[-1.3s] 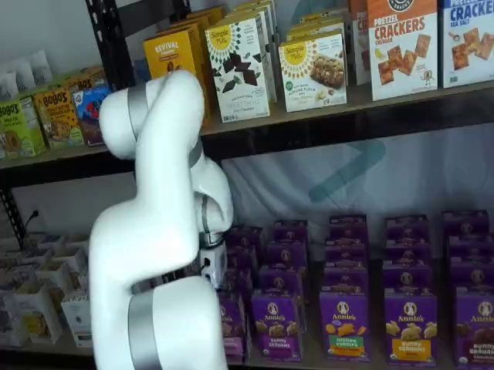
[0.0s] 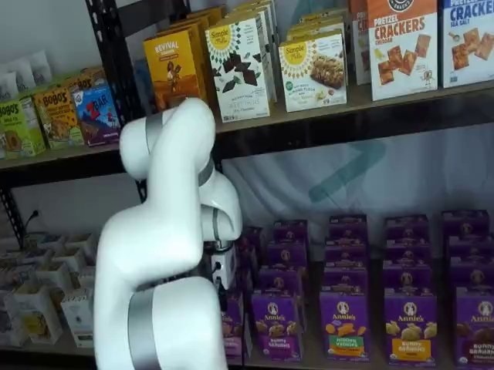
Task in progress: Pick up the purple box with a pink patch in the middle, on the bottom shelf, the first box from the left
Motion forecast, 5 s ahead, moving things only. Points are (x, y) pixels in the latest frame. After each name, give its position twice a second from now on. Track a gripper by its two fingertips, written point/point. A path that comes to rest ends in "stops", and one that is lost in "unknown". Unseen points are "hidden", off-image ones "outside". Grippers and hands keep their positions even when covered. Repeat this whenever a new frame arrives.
gripper: (224, 307)/(232, 285) (226, 313)/(234, 291) (226, 319)/(234, 297) (227, 320)/(234, 299) (228, 319)/(233, 303) (228, 319)/(233, 303) (228, 319)/(232, 307) stops

